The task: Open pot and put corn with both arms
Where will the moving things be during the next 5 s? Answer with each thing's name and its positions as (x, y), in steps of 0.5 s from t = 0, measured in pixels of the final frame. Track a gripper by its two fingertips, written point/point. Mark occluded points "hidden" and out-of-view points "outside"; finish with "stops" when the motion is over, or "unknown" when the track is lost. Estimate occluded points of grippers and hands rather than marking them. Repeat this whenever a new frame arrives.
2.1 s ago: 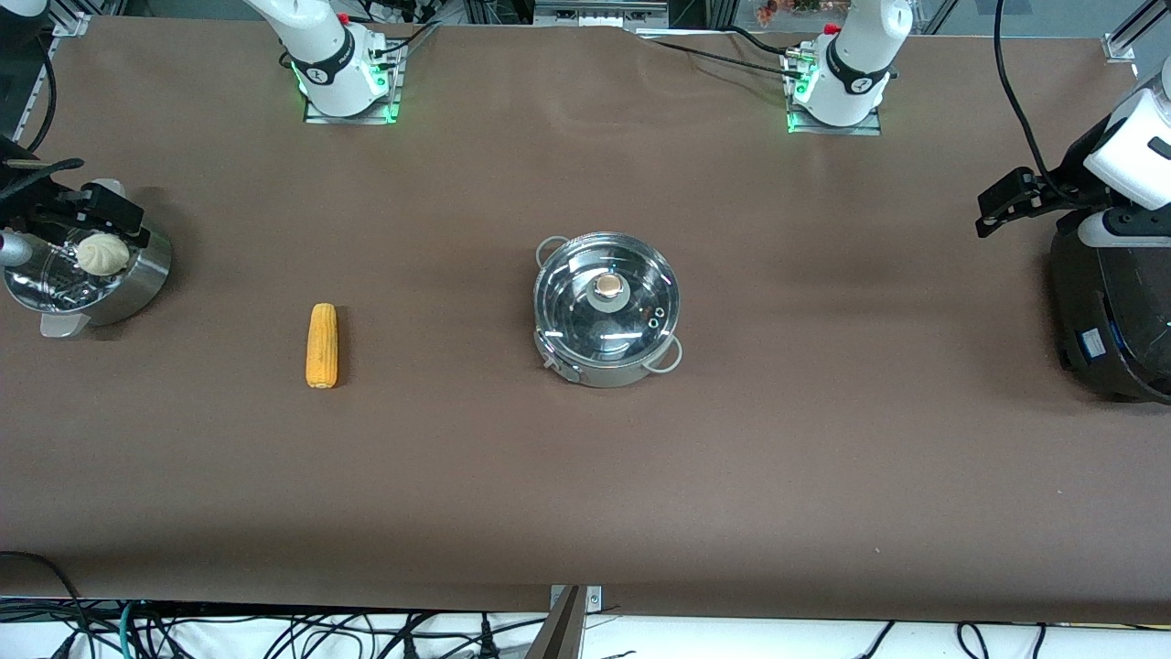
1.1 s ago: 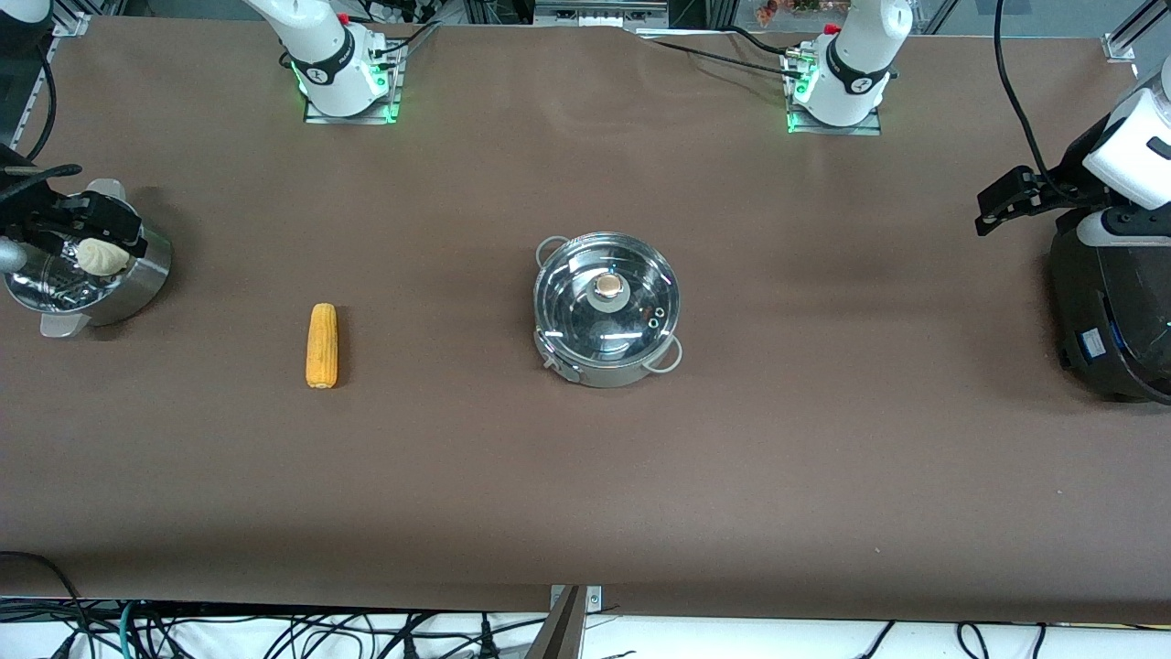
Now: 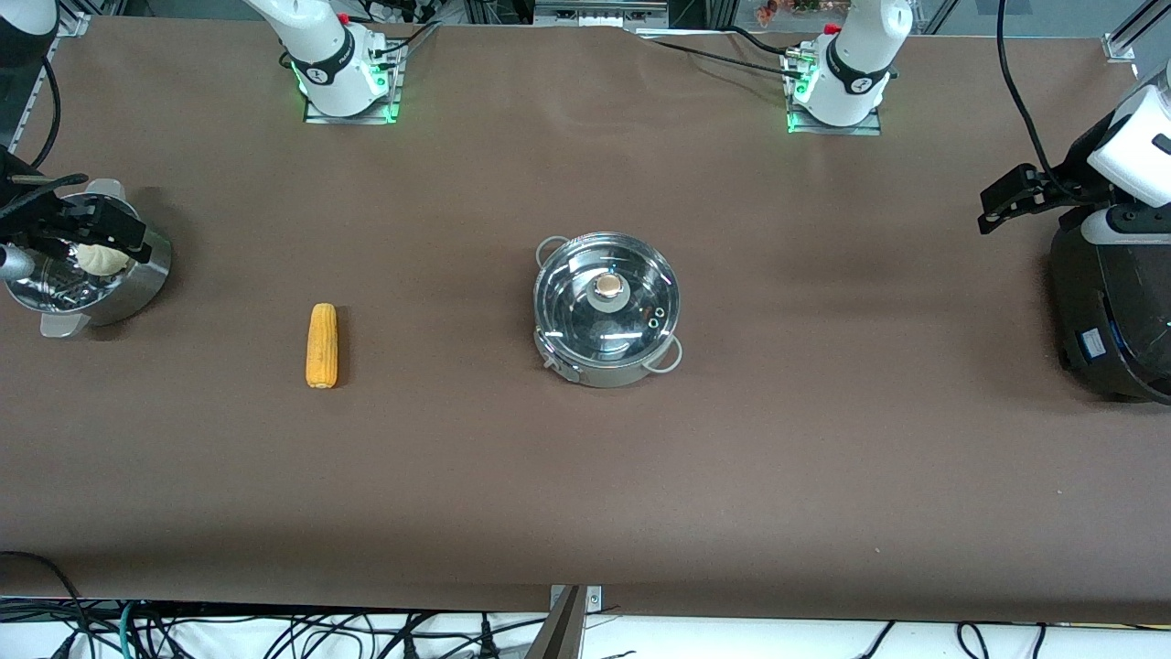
robot's left gripper: (984, 226)/(1059, 226) (985, 226)/(1061, 226) (951, 216)/(1024, 220) (852, 214)/(917, 228) (732, 227)/(796, 242) (630, 242)/(692, 249) (595, 261)/(653, 266) (586, 280)/(640, 285) (582, 281)/(636, 286) (589, 284)/(628, 287) (593, 285)/(622, 287)
robot's right gripper: (69, 255)/(144, 257) (70, 256)/(145, 258) (69, 256)/(144, 258) (80, 264)/(153, 266) (117, 299)/(185, 300) (146, 337)/(209, 339) (214, 377)/(269, 376) (244, 371)/(297, 369) (267, 365)/(317, 363) (281, 362)/(330, 359) (286, 362)/(334, 359)

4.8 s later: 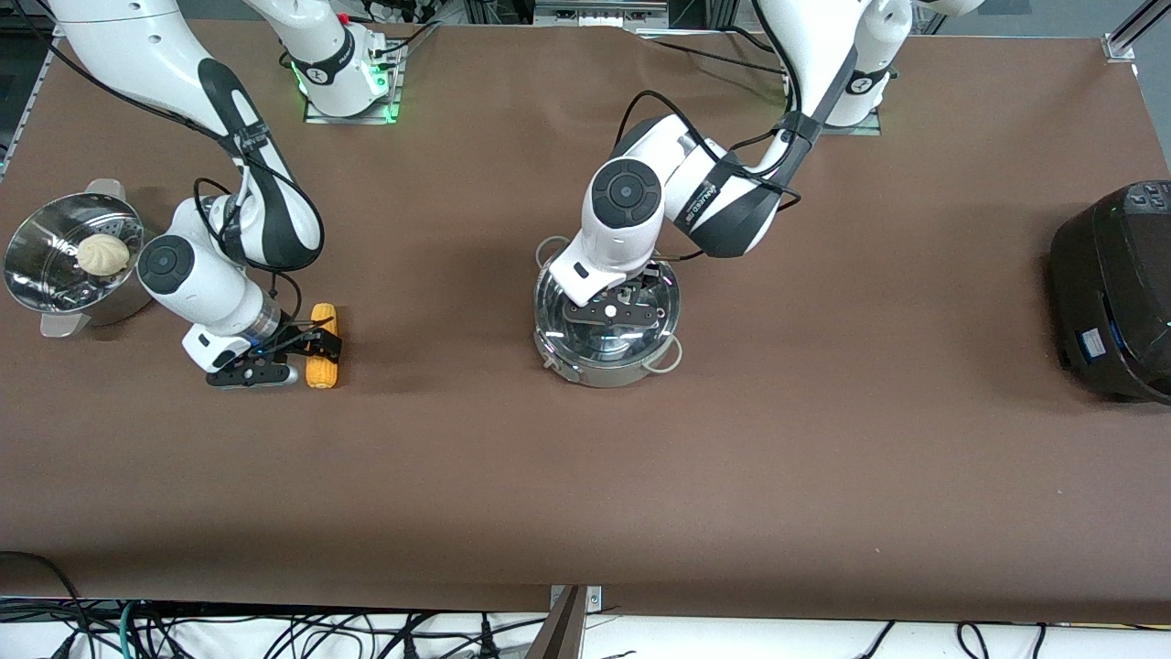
glass pot lid with knob: (608, 297) (627, 284) (646, 271) (737, 294) (844, 325) (867, 346) (869, 365) stops
robot's left gripper: (593, 285)/(622, 287) (585, 270)/(615, 273) (616, 241)/(649, 243) (733, 282)/(768, 278) (855, 316)/(889, 317) (876, 344)/(904, 349) (869, 356)/(896, 362) (868, 362)/(894, 368) (865, 361)/(904, 370) (875, 362)/(928, 375) (922, 315)/(986, 330)
robot's right gripper: (285, 362)/(333, 359) (290, 361)/(338, 356) (292, 363)/(340, 356) (295, 363)/(342, 356) (298, 359)/(345, 351) (299, 355)/(345, 348) (298, 349)/(345, 342) (299, 345)/(345, 338) (309, 346)/(338, 341) (312, 349)/(334, 346) (314, 351)/(330, 348)

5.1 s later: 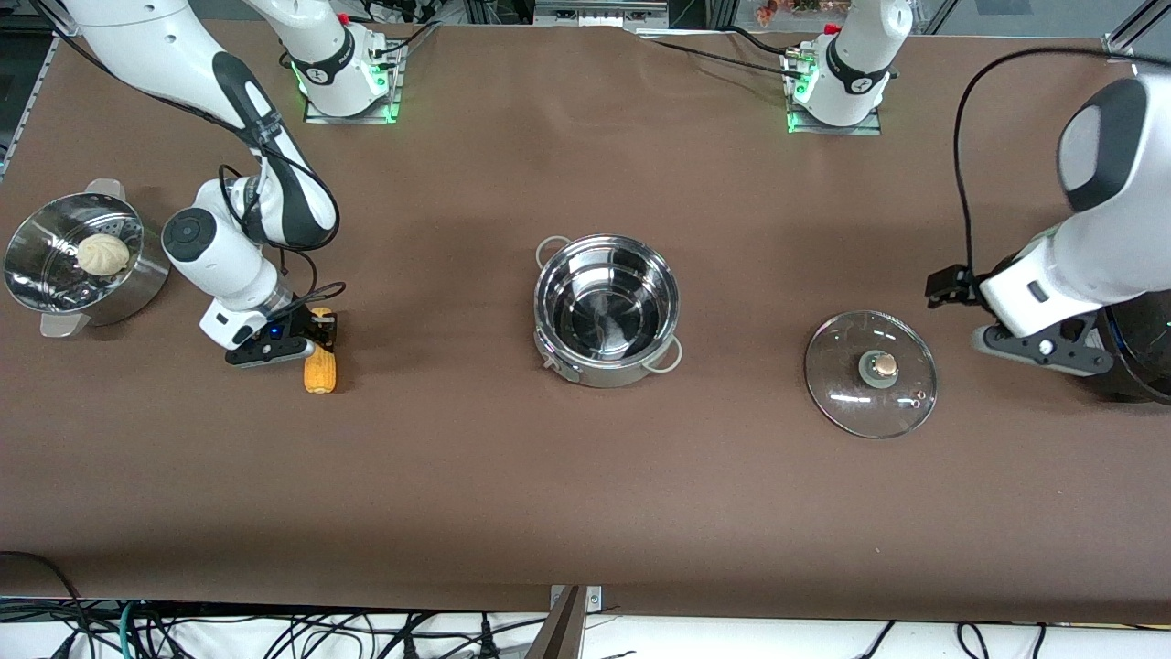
yellow corn cob: (320, 350) (304, 334) (334, 288) (447, 262) (514, 268) (580, 275) (595, 299) (600, 306) (602, 308) (610, 316) (610, 318)
robot's left gripper: (935, 298)/(1003, 314) (974, 264)/(1051, 282) (974, 249)/(1048, 258) (979, 244)/(1054, 244) stops
robot's right gripper: (311, 353)/(327, 350) (292, 338)/(310, 335) (323, 291)/(343, 289) (442, 263)/(462, 263) (521, 258)/(540, 260) (571, 276)/(589, 278) (587, 299)/(605, 300) (592, 305)/(609, 306) (590, 306)/(614, 307) (578, 302)/(630, 304) (510, 305)/(569, 308)

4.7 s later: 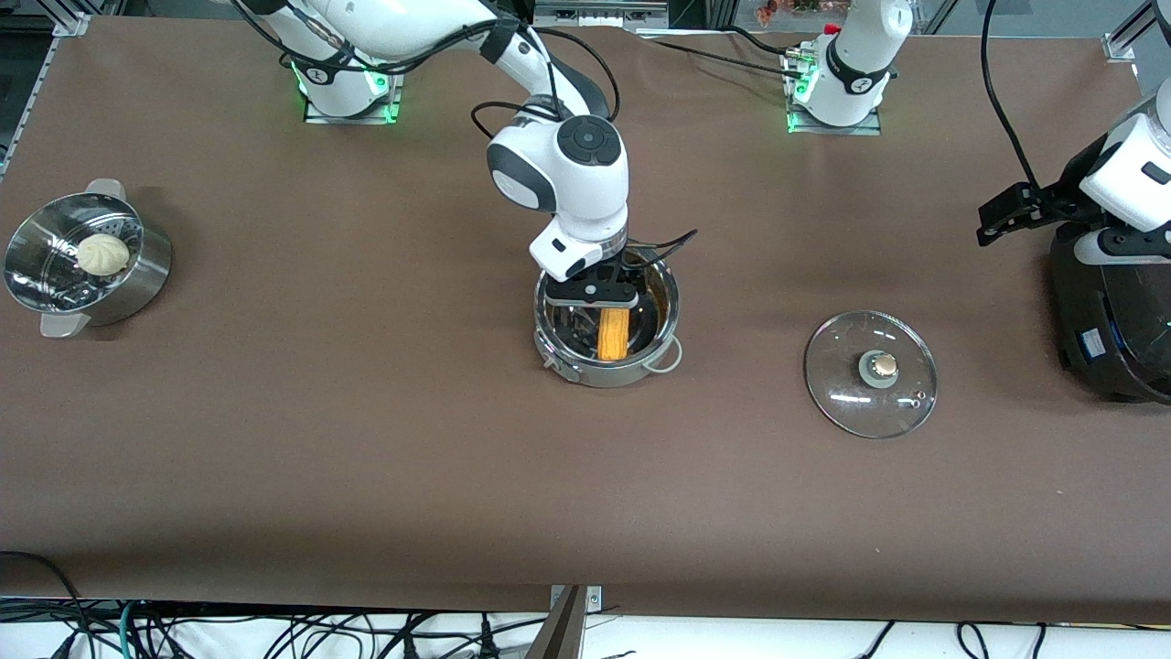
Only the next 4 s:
robot's right gripper: (571, 300)/(624, 303) (471, 314)/(533, 318) (313, 353)/(379, 358) (157, 342)/(224, 351) (79, 308)/(138, 319) (66, 262)/(126, 267) (67, 238)/(138, 245) stops

